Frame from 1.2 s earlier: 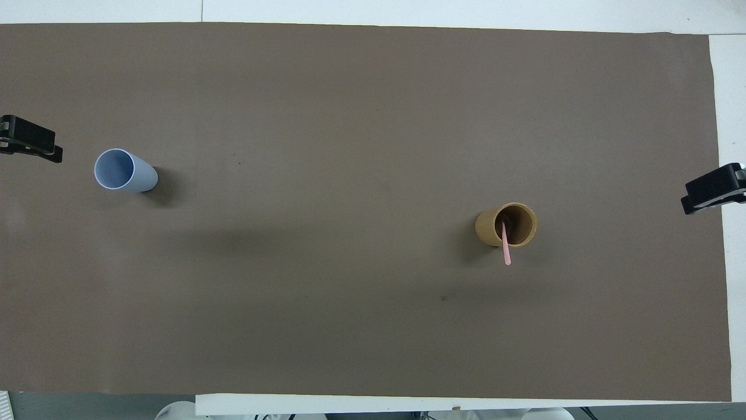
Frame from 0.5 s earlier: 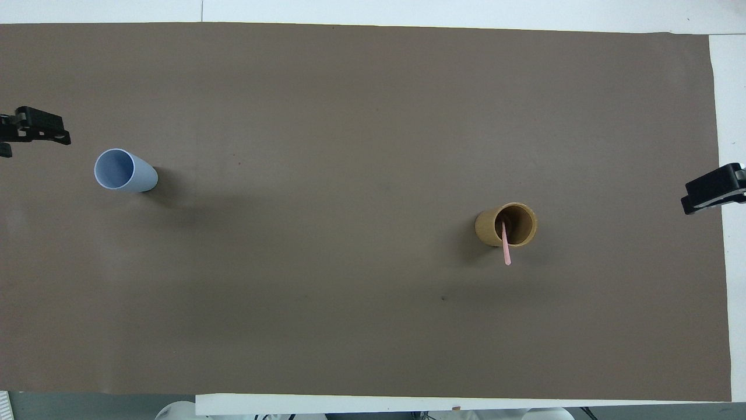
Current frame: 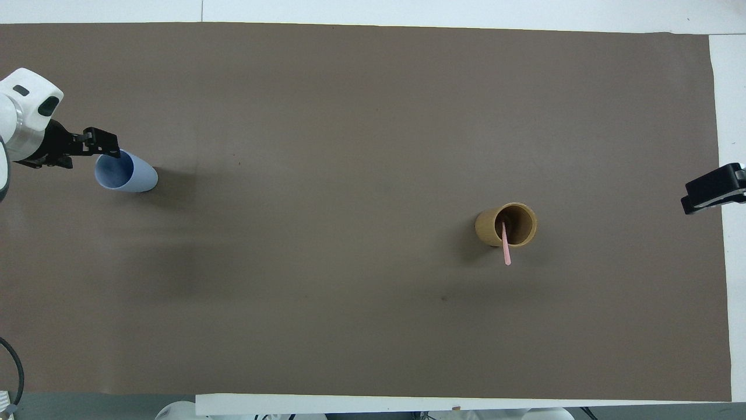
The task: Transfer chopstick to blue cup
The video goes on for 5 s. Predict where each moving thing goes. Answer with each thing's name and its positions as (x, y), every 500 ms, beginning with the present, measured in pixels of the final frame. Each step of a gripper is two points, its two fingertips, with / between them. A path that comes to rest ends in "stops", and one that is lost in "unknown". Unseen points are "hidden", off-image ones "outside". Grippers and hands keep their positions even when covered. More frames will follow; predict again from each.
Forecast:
blue cup: (125, 170) (125, 170) (182, 170) (295, 179) (315, 188) stops
pink chopstick: (505, 243) (505, 243) (505, 243) (505, 243) (505, 243) (505, 243) (505, 243) (505, 243) (508, 242) (514, 242) (546, 228)
robot's left gripper: (112, 153)/(67, 163) (111, 173)/(76, 180) (136, 162)/(134, 163) (294, 191)/(292, 192) (308, 189)/(280, 197) (210, 166)/(159, 189) (64, 160)/outside (59, 137)/outside (61, 137)/outside (55, 140)/outside (55, 140)/outside
robot's right gripper: outside/(689, 204) outside/(689, 204) outside/(688, 198) (728, 161)/(661, 168) (643, 203)/(589, 204) (553, 226)/(506, 212) (536, 246)/(495, 232) (517, 254)/(486, 246) (508, 256)/(497, 253) (515, 258)/(511, 257) (556, 248)/(551, 246)

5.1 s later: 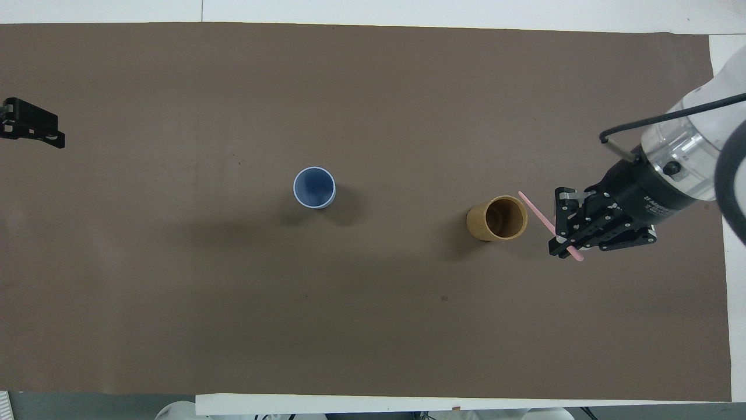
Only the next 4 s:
pink chopstick: (550, 226) (364, 168) (281, 176) (286, 187) (295, 201) stops
robot's right gripper: (549, 242)/(544, 240) (347, 185)/(343, 180) (264, 179)/(261, 174) (271, 197)/(268, 192) (283, 210)/(278, 201) (359, 171)/(332, 125) (578, 129)/(527, 107) outside/(689, 174) outside/(693, 181)

